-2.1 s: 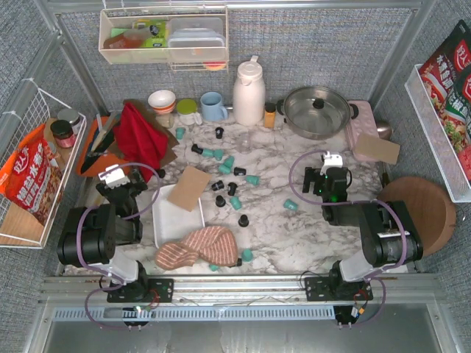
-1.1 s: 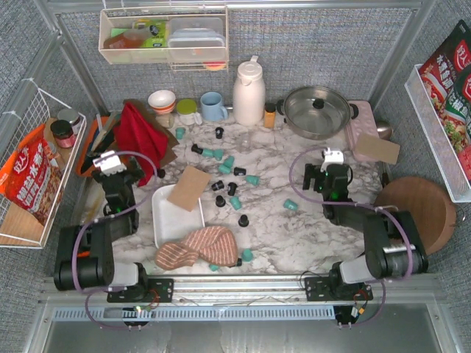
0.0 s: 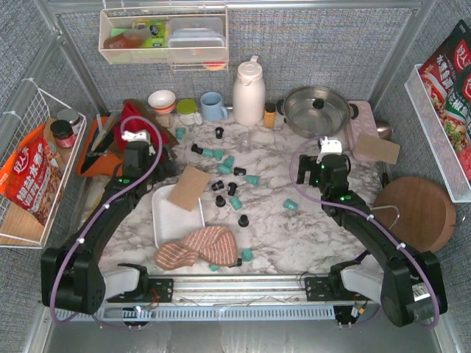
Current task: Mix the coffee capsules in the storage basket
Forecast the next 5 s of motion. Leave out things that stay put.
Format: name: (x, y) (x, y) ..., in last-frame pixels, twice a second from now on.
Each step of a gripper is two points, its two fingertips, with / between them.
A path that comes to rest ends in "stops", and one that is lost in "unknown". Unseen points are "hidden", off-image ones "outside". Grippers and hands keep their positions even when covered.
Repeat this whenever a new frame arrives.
brown cardboard sheet: (189, 188) (189, 188) (189, 188) (188, 188) (191, 188) (191, 188) (191, 189) (192, 190) (194, 189) (204, 185) (227, 194)
robot's left gripper: (155, 174)/(178, 166) (177, 172)/(194, 172) (178, 175)/(195, 175) (182, 174)/(197, 174) (186, 166)/(186, 166) (187, 158)/(187, 158) (180, 162)/(197, 161) (182, 172)/(200, 171) (198, 176)/(198, 176) (207, 152)/(207, 152) (240, 178)/(240, 178)
robot's right gripper: (301, 168)/(327, 167) (297, 168)/(322, 166) (293, 169)/(318, 166) (290, 171)/(315, 167) (288, 173)/(313, 167) (289, 172)/(314, 167) (289, 172)/(314, 167) (289, 173)/(313, 167) (287, 174)/(311, 168) (286, 173)/(311, 167) (264, 180)/(281, 165)

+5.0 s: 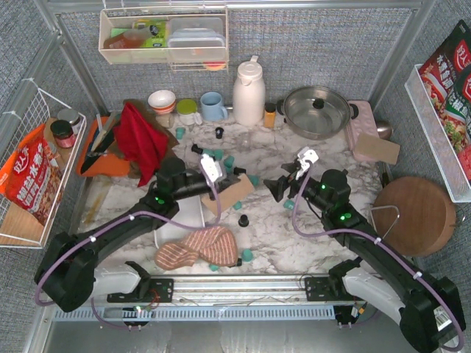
brown cardboard sheet: (228, 194) (236, 201) (242, 192) (283, 173) (340, 172) (340, 181) (337, 183) stops
pink striped cloth: (199, 248) (199, 248) (199, 248) (199, 248) (199, 248) (199, 248) (199, 248) (199, 248) (199, 247) (200, 231) (213, 196)
robot's left gripper: (240, 179)/(240, 179) (246, 194)/(246, 194) (242, 186)/(244, 194) (215, 157)/(235, 178) (170, 174)/(196, 170) (171, 196)/(197, 193) (175, 206)/(201, 204) (187, 221)/(210, 220) (190, 230)/(209, 231) (204, 217)/(204, 217) (218, 178)/(218, 178)
robot's right gripper: (264, 180)/(281, 166) (249, 197)/(257, 178) (246, 192)/(246, 192) (292, 170)/(292, 170) (344, 178)/(344, 178) (349, 178)/(366, 193) (304, 169)/(329, 170) (293, 174)/(317, 170) (292, 175)/(316, 171) (292, 173)/(316, 168) (273, 173)/(295, 158)

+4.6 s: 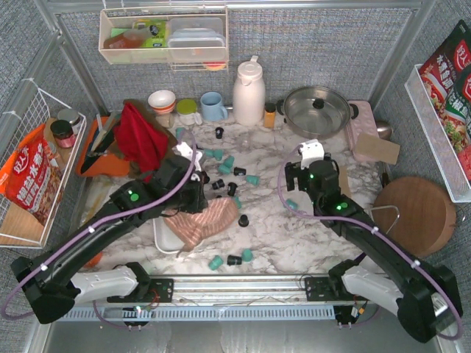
pink striped cloth: (200, 221) (217, 188) (229, 172) (235, 172) (238, 174) (263, 172) (326, 189) (353, 223) (352, 236) stops
robot's left gripper: (208, 204)/(208, 204) (221, 169)/(221, 169) (238, 154)/(238, 154) (240, 156)/(240, 156) (243, 159)/(243, 159) (207, 148)/(226, 151) (174, 157)/(196, 159) (163, 166)/(186, 169) (163, 168)/(186, 171) (165, 169)/(188, 171) (159, 191)/(182, 187)
robot's right gripper: (289, 172)/(314, 165) (263, 180)/(282, 161) (225, 193)/(238, 166) (229, 179)/(248, 155) (235, 173)/(240, 167) (260, 164)/(260, 164) (341, 172)/(341, 172) (356, 220)/(356, 220) (361, 217)/(380, 234) (342, 182)/(372, 194) (277, 183)/(299, 175)

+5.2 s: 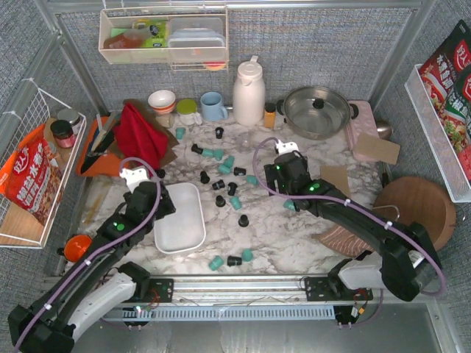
white storage basket: (179, 218) (179, 218) (179, 210) (184, 185) (201, 166) (198, 160) (200, 157) (243, 149) (278, 155) (277, 161) (277, 163)
robot's left gripper: (150, 207)/(171, 199) (154, 227)/(169, 216) (161, 222)/(162, 221) (160, 196)/(160, 196) (182, 172)/(182, 172) (177, 168)/(177, 168) (180, 166)/(180, 166) (173, 167)/(191, 161) (161, 166)/(183, 160) (161, 167)/(183, 161) (157, 162)/(182, 158)
robot's right gripper: (273, 183)/(295, 177) (277, 188)/(299, 187) (271, 191)/(293, 190) (259, 181)/(280, 177) (236, 178)/(252, 170) (231, 174)/(247, 167) (223, 175)/(239, 167) (258, 162)/(258, 162) (303, 171)/(303, 171) (294, 176)/(295, 176) (290, 178)/(310, 178)

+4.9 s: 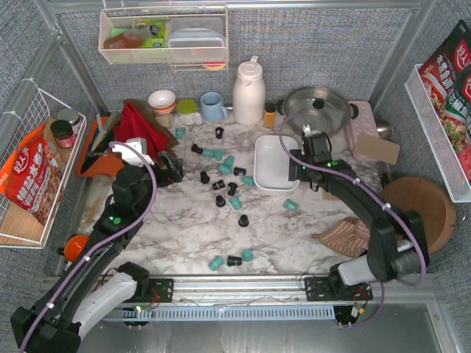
teal coffee capsule: (291, 205) hidden hidden hidden hidden hidden hidden hidden hidden (272, 184) (272, 184)
robot's left gripper: (158, 163)/(181, 158) (159, 168)/(184, 168) (158, 168)/(184, 171) (159, 169)/(184, 172) (159, 169)/(185, 173) (159, 169)/(185, 173) (168, 173)/(193, 177) (192, 189)/(212, 189) (213, 192)/(225, 192) (214, 198)/(225, 199) (218, 193)/(224, 194)
robot's right gripper: (291, 175)/(308, 174) (286, 200)/(307, 202) (283, 194)/(303, 199) (281, 195)/(300, 200) (284, 202)/(298, 207) (288, 201)/(299, 205) (272, 168)/(283, 167) (259, 179)/(277, 176) (267, 184)/(285, 180) stops

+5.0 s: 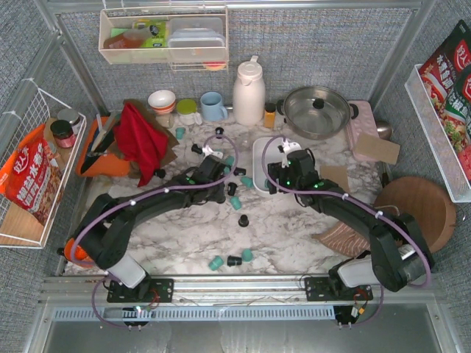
black coffee capsule: (220, 198) (238, 167) (261, 158) hidden hidden (262, 185) stops
robot's left gripper: (217, 194)/(223, 195) (233, 165)/(239, 166) (259, 157)/(264, 159) (245, 167)/(259, 169) (209, 192)/(224, 196) (195, 208)/(211, 211) stops
robot's right gripper: (267, 183)/(285, 179) (257, 185)/(273, 178) (292, 174)/(313, 173) (280, 173)/(300, 171) (252, 205)/(268, 193) (242, 253)/(250, 234) (246, 260)/(252, 242) (244, 259)/(249, 244) (244, 255)/(246, 250) (248, 230)/(251, 224) (278, 173)/(284, 170)

